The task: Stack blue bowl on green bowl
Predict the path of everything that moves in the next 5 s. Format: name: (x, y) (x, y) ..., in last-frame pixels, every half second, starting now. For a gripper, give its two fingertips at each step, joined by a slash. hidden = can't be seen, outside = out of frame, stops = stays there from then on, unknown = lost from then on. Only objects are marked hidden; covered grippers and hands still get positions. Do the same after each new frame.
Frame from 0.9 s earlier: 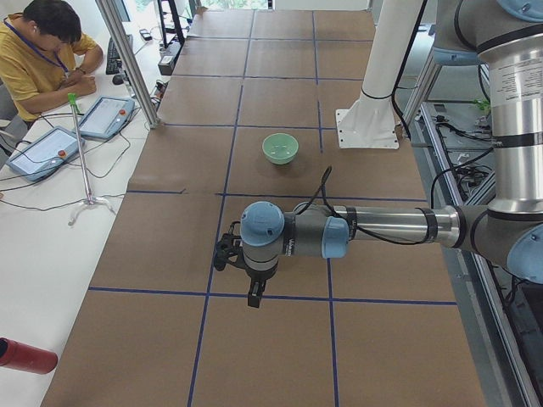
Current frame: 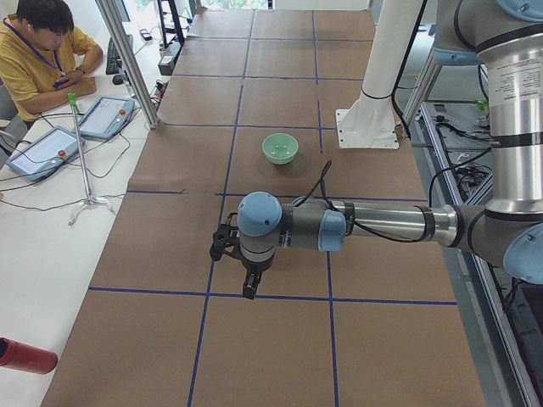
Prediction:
blue bowl: hidden (262, 232) (262, 232) (262, 232) (262, 232) (260, 231) (263, 205) (269, 174) (274, 142) (277, 140) (279, 142)
robot gripper: (248, 298)/(252, 287) (242, 281)/(246, 270) (246, 272)/(250, 262) (251, 263)/(254, 254) (255, 256)/(256, 248) (255, 252)/(256, 247) (259, 223)/(260, 218) (268, 189)/(268, 184) (278, 154)/(277, 150) (282, 152)/(281, 148) (283, 155)/(282, 150)

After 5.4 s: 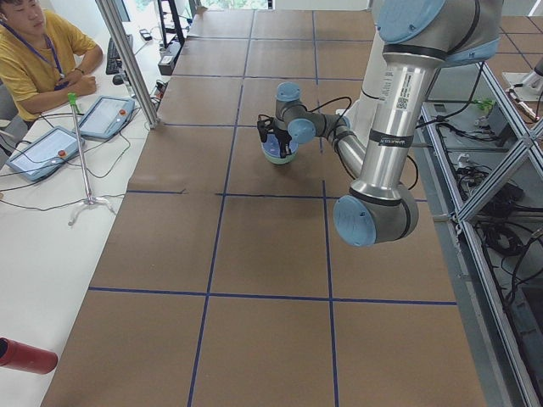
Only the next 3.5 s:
robot gripper: (284, 158)/(283, 153) (273, 167)/(273, 160) (259, 183)/(261, 174) (253, 246)/(256, 235) (251, 297)/(254, 285) (255, 303)/(259, 291) (260, 310)/(263, 298) (263, 315)/(266, 302)

